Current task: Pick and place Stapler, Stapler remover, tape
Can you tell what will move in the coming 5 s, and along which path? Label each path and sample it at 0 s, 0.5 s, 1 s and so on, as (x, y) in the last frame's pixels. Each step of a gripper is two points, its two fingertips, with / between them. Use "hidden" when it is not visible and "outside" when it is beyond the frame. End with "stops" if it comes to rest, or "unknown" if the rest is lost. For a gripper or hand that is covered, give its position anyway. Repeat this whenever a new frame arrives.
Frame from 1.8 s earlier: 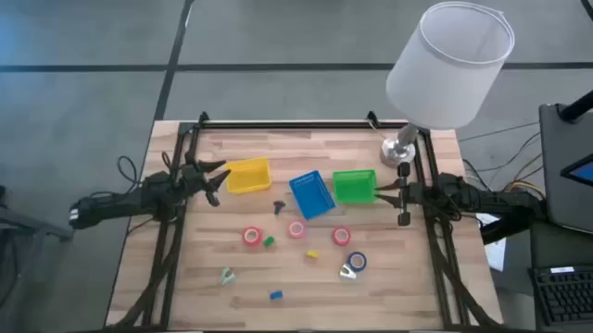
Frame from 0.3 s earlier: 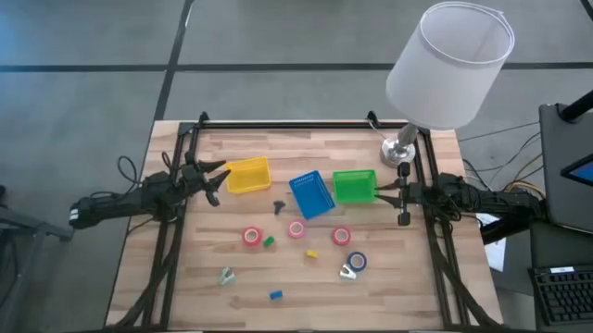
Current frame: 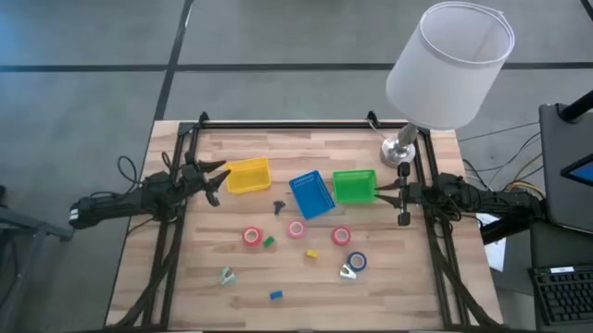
robot's left gripper: (226, 163)/(231, 171) (226, 163)/(231, 171) (226, 163)/(231, 171) (226, 163)/(231, 171) (226, 163)/(231, 171) (225, 163)/(230, 171) (226, 163)/(230, 170) (218, 153)/(225, 161) (229, 168)/(230, 176) (252, 188)/(251, 197) (270, 214)/(269, 223)
robot's right gripper: (374, 195)/(374, 190) (374, 195)/(374, 190) (374, 195)/(374, 190) (374, 195)/(374, 190) (374, 195)/(374, 190) (374, 195)/(374, 190) (379, 189)/(378, 184) (386, 178)/(387, 173) (401, 155)/(406, 147) (388, 159)/(392, 152) (377, 166)/(380, 159)

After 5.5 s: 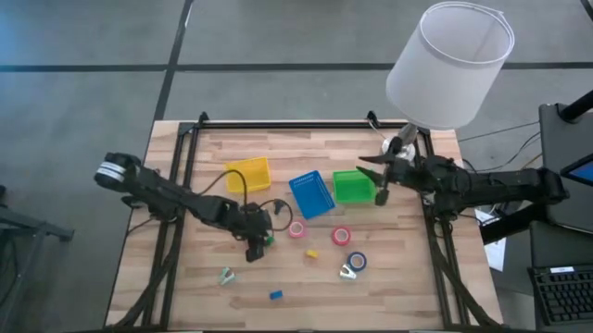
small green stapler: (269, 241) (269, 241) (269, 238) hidden hidden hidden hidden hidden hidden (241, 176) (241, 176)
robot's left gripper: (269, 236)/(270, 244) (269, 233)/(272, 241) (271, 232)/(273, 237) (257, 196)/(259, 201) (240, 167)/(242, 171) (242, 170)/(244, 176) (245, 164)/(248, 171) (264, 190)/(265, 197) (274, 263)/(270, 273) (283, 289)/(281, 301) (277, 288)/(277, 301)
robot's right gripper: (355, 165)/(358, 157) (344, 153)/(348, 147) (342, 155)/(346, 149) (342, 155)/(345, 149) (342, 155)/(346, 149) (331, 168)/(335, 157) (324, 182)/(327, 171) (321, 198)/(322, 188) (320, 198)/(320, 189) (326, 206)/(326, 198) (331, 209)/(330, 201)

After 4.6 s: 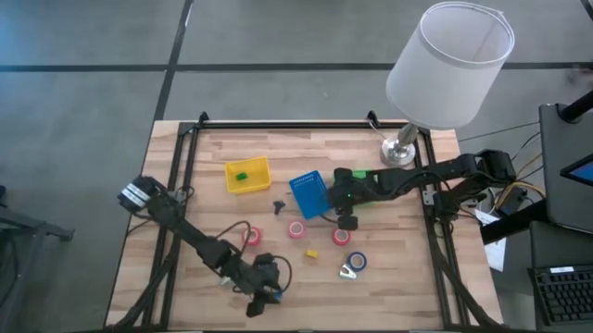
small blue stapler: (276, 295) (275, 294) (275, 285) (275, 274) hidden hidden hidden hidden hidden hidden hidden
robot's left gripper: (281, 292)/(279, 304) (277, 288)/(276, 300) (275, 286)/(274, 294) (274, 242)/(274, 247) (244, 178)/(246, 182) (245, 174)/(247, 178) (245, 177)/(248, 183) (253, 167)/(257, 175) (277, 178)/(280, 187) (281, 191)/(282, 201) (281, 191)/(283, 200)
robot's right gripper: (329, 208)/(328, 200) (331, 209)/(330, 201) (331, 209)/(331, 201) (331, 209)/(331, 202) (331, 209)/(331, 202) (331, 209)/(331, 202) (332, 208)/(331, 203) (325, 210)/(325, 204) (321, 223)/(322, 217) (316, 248)/(316, 241) (312, 257)/(312, 251)

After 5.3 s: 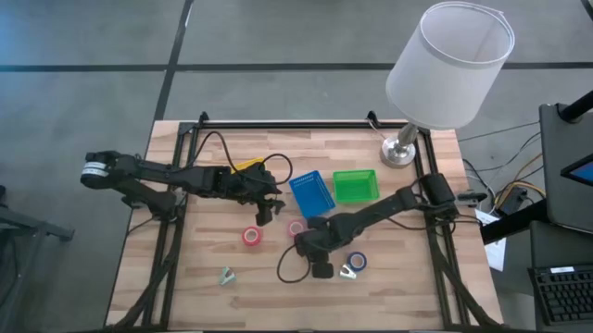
robot's left gripper: (281, 191)/(283, 200) (279, 193)/(281, 201) (279, 205)/(280, 213) (282, 214)/(282, 224) (282, 208)/(283, 220) (282, 211)/(282, 221) (282, 214)/(282, 218) (282, 209)/(282, 218) (283, 205)/(284, 215) stops
robot's right gripper: (311, 257)/(310, 250) (311, 253)/(310, 249) (305, 245)/(304, 240) (278, 213)/(278, 208) (276, 215)/(275, 209) (276, 213)/(276, 208) (280, 216)/(279, 210) (285, 216)/(285, 211) (285, 216)/(285, 211) (285, 216)/(284, 211) (292, 216)/(292, 208)

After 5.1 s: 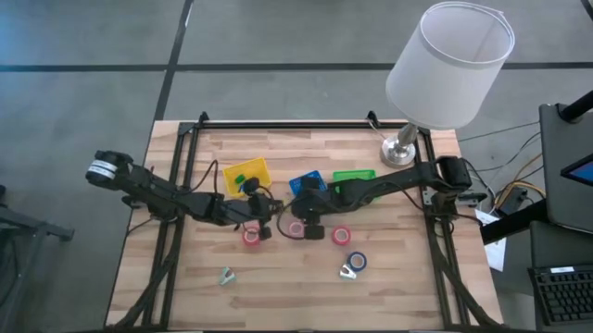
robot's left gripper: (283, 201)/(284, 206) (258, 179)/(261, 183) (246, 177)/(250, 181) (246, 174)/(250, 177) (251, 169)/(258, 177) (277, 190)/(281, 200) (275, 205)/(278, 215) (275, 205)/(281, 212) (275, 206)/(282, 213) (273, 204)/(279, 211) (272, 195)/(278, 202)
robot's right gripper: (298, 215)/(298, 207) (314, 219)/(314, 211) (301, 220)/(301, 212) (298, 226)/(297, 219) stops

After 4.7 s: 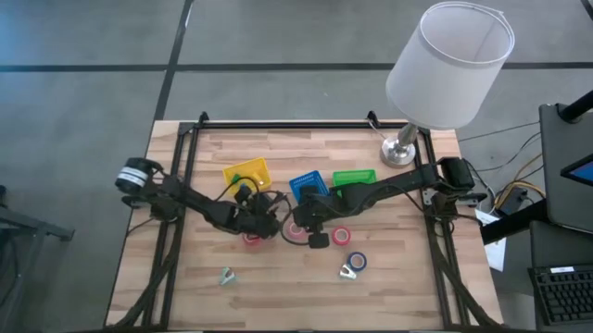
black staple remover: (280, 197) (280, 197) (284, 198) (291, 199) (303, 193) (311, 187) stops
robot's left gripper: (272, 199)/(278, 207) (275, 196)/(281, 203) (281, 200)/(283, 202) (288, 197)/(290, 199) (301, 192)/(303, 195) (310, 185)/(311, 187) (309, 184)/(312, 190) (303, 201)/(305, 209) (267, 250)/(268, 257) (227, 289)/(231, 295) (217, 277)/(220, 283)
robot's right gripper: (299, 226)/(298, 219) (298, 225)/(298, 220) (298, 226)/(298, 219) (312, 226)/(311, 221) (323, 229)/(322, 222) (341, 227)/(340, 221) (342, 223)/(341, 217) (341, 225)/(340, 219) (341, 225)/(340, 219) (336, 223)/(333, 216) (336, 222)/(333, 216)

